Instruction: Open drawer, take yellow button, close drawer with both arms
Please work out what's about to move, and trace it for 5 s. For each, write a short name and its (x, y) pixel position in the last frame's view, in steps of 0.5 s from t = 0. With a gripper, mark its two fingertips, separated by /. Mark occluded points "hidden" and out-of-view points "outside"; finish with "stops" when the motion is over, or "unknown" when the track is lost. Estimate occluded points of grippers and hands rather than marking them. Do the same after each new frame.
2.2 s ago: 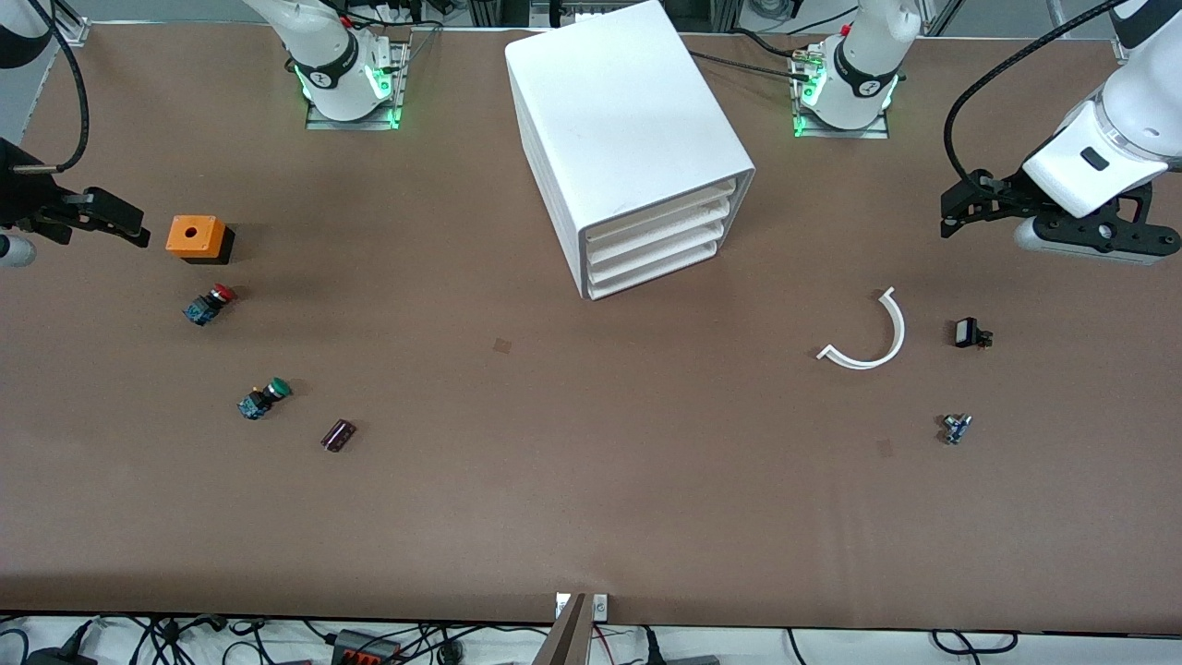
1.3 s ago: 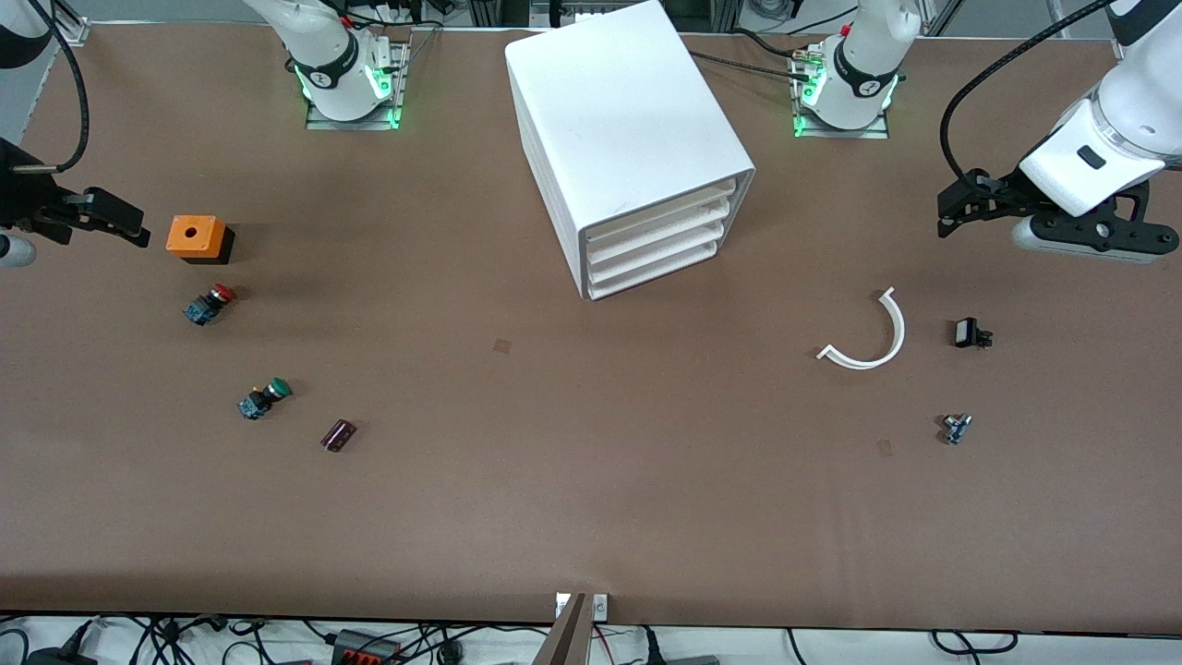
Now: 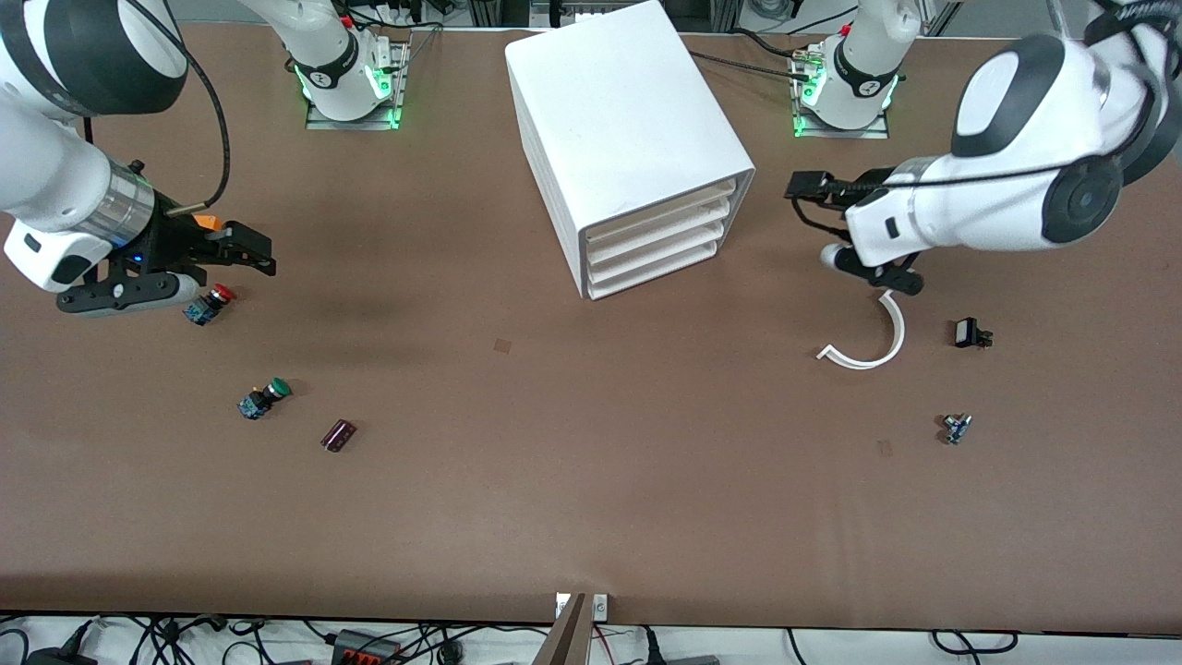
white top drawer: (633, 135) (633, 135) (633, 135) (634, 135) (641, 154) (648, 172) (669, 216) stops
yellow push button: hidden hidden hidden hidden hidden (656, 209) (678, 251) stops
robot's left gripper: (787, 192)/(838, 213) (726, 221)/(754, 251) (709, 211)/(722, 244) (680, 197)/(689, 221) (677, 205)/(679, 211) (691, 234)/(693, 240) (721, 290)/(722, 296) (734, 282)/(743, 308) (791, 270)/(822, 302) (852, 287)/(910, 314) (881, 301)/(946, 325)
robot's right gripper: (207, 281)/(271, 271) (271, 314)/(333, 299) (324, 330)/(386, 311) (362, 337)/(421, 320) (386, 340)/(446, 325) (444, 326)/(505, 309) (500, 312)/(562, 291) (573, 304)/(635, 285) (629, 275)/(690, 258) (652, 276)/(704, 259) (664, 273)/(700, 261)

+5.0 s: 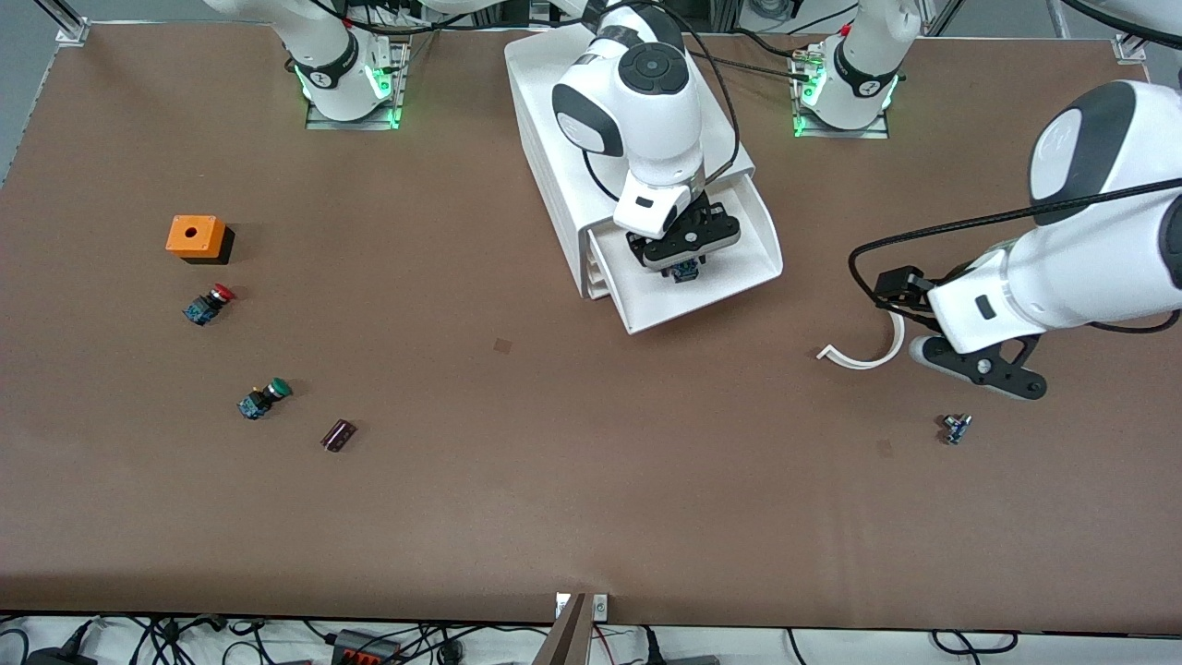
white top drawer: (670, 220) (670, 220) (670, 220) (670, 220) (670, 220) (670, 220) (665, 208) (649, 171) (636, 141) stops
yellow push button: (680, 255) (678, 270) (603, 319) (436, 359) (375, 363) (362, 359) (378, 356) (387, 359) stops
robot's left gripper: (883, 301)/(948, 326) (900, 301)/(969, 326) (888, 294)/(957, 314) (845, 309)/(914, 315) (754, 346)/(814, 337) (704, 340)/(757, 324) (682, 311)/(734, 296) (663, 274)/(715, 264) (654, 255)/(707, 246) (647, 235)/(699, 225) (660, 250)/(713, 239)
robot's right gripper: (664, 273)/(700, 261) (666, 285)/(691, 278) (602, 325)/(630, 322) (413, 376)/(441, 374) (340, 381)/(365, 376) (354, 368)/(376, 363) (370, 365)/(391, 361) (374, 369)/(395, 364) (329, 387)/(382, 376) (248, 352)/(310, 343) (164, 337)/(236, 331)

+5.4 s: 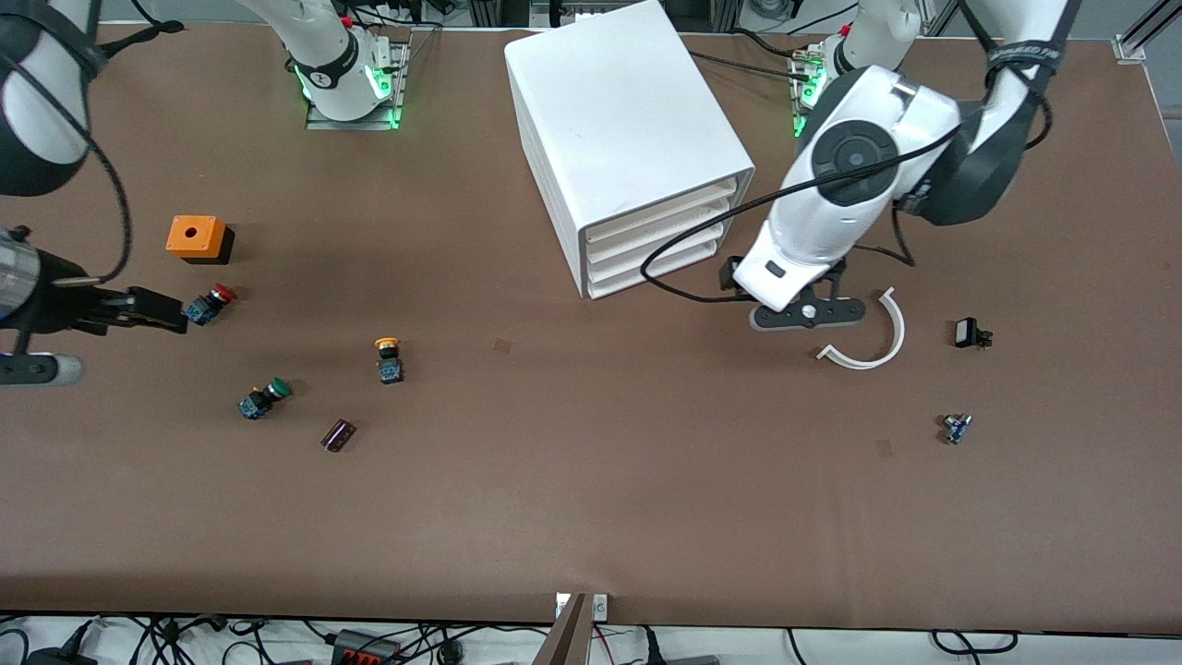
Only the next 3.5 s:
robot's left gripper: (736, 288)/(798, 282) (850, 285)/(920, 297) (959, 273)/(1031, 283) (956, 256)/(1029, 265) (950, 242)/(1023, 253) stops
robot's right gripper: (109, 328)/(183, 326) (6, 293)/(85, 296) (2, 277)/(80, 281) (27, 258)/(102, 262) (30, 242)/(106, 246) (37, 240)/(112, 243) stops

